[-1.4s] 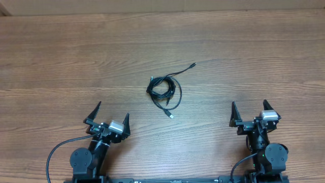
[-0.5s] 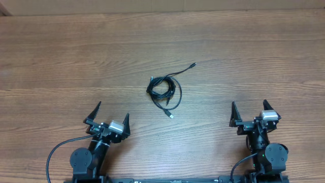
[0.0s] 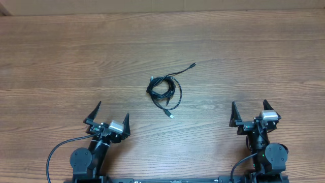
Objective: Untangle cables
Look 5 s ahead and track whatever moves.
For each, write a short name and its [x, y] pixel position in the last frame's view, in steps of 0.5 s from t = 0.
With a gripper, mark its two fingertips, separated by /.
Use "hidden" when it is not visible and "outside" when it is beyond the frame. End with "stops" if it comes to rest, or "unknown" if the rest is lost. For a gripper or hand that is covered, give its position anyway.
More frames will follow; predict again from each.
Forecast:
robot's left gripper: [101, 103]/[127, 114] [101, 103]/[127, 114] [106, 101]/[131, 114] [111, 103]/[137, 118] [113, 102]/[138, 120] [117, 104]/[140, 121] [119, 97]/[141, 111] [124, 97]/[143, 106] [132, 111]/[147, 114] [130, 121]/[149, 120] [126, 124]/[147, 121]

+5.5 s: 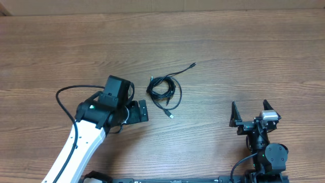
black cable bundle: [166, 90] [166, 90] [166, 90] [166, 90] [166, 94] [163, 111] [166, 124] [170, 127] stops
robot's left gripper: [122, 117]/[146, 112] [123, 117]/[147, 109] [138, 112]/[158, 105] [141, 102]/[160, 92] [153, 98]/[154, 97] [147, 118]/[147, 118] [155, 129]/[158, 127] [154, 139]/[175, 133] [152, 110]/[169, 114] [160, 101]/[163, 104] [158, 111]/[162, 115]

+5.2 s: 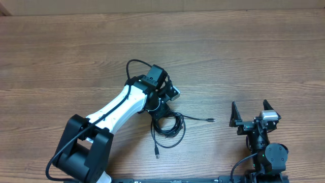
black cable bundle: [170, 127] [170, 127] [171, 127] [173, 123] [176, 120] [176, 120] [179, 117] [183, 112] [185, 109] stops
robot's left gripper: [160, 110]/[164, 114] [161, 113]/[164, 117] [163, 114]/[165, 117] [165, 111]/[165, 111] [164, 95]/[184, 98] [162, 106]/[169, 112] [162, 110]/[167, 114] [163, 112]/[163, 112] [164, 110]/[177, 106] [167, 108]/[173, 108] [165, 107]/[170, 108]

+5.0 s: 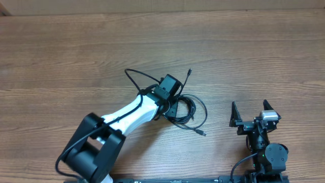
black cable bundle: [185, 109] [172, 101] [159, 94] [155, 94] [152, 101] [152, 107] [159, 112] [165, 117] [170, 121] [173, 124] [179, 120]
robot's left gripper: [165, 108]/[170, 108] [171, 107]/[172, 107] [146, 89]/[146, 89] [141, 91]/[141, 91] [138, 100]/[138, 100] [142, 102]/[142, 102] [148, 105]/[148, 105] [151, 105]/[151, 105] [165, 117]/[165, 117] stops
robot's right gripper: [234, 104]/[262, 101] [234, 104]/[262, 101] [234, 104]/[262, 101] [234, 104]/[262, 101] [234, 104]/[262, 101] [234, 104]/[262, 101] [233, 104]/[261, 101] [212, 119]/[219, 114] [213, 119]/[220, 124] [212, 122]/[214, 133] [214, 121]/[215, 135]

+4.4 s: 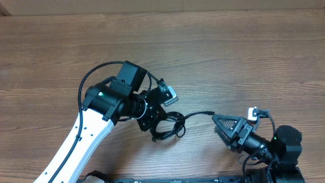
black cable bundle: [172, 125] [178, 121] [184, 118] [189, 116] [187, 117] [178, 110] [182, 109] [185, 109] [186, 108] [180, 105] [172, 101]
robot's left gripper: [166, 117]/[166, 117] [165, 116]/[165, 116] [174, 111]/[174, 111] [182, 108]/[182, 108] [183, 109]/[183, 109] [174, 101]/[174, 101] [184, 97]/[184, 97] [186, 100]/[186, 100] [186, 100]/[186, 100] [172, 91]/[172, 91] [170, 87]/[170, 87]
robot's right gripper: [212, 119]/[216, 127] [214, 121]/[215, 135] [219, 117]/[219, 130] [220, 105]/[220, 117] [197, 103]/[199, 111] [195, 101]/[199, 113] [198, 93]/[199, 114] [199, 91]/[197, 106] [197, 96]/[197, 96] [199, 94]/[199, 94] [182, 109]/[182, 109]

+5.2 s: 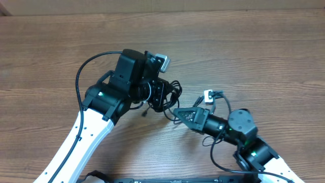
black cable bundle: [170, 100] [174, 106] [169, 104] [159, 106] [156, 108] [157, 109] [157, 109] [156, 109] [153, 111] [146, 121] [146, 121]
robot's left gripper: [172, 88]/[172, 88] [187, 99]/[187, 100] [185, 92]/[185, 93] [156, 94]/[156, 94] [146, 99]/[146, 99] [146, 100]/[147, 100] [147, 100]/[147, 100] [147, 100]/[147, 100] [144, 100]/[145, 98] [130, 121]/[148, 105] [131, 132]/[142, 125]
robot's right gripper: [175, 112]/[175, 112] [171, 102]/[171, 102] [168, 100]/[175, 105] [178, 110]/[193, 113] [176, 123]/[186, 129] [160, 123]/[167, 132] [162, 114]/[167, 124] [163, 120]/[164, 122] [175, 121]/[175, 121] [177, 119]/[184, 124] [189, 132]/[197, 138]

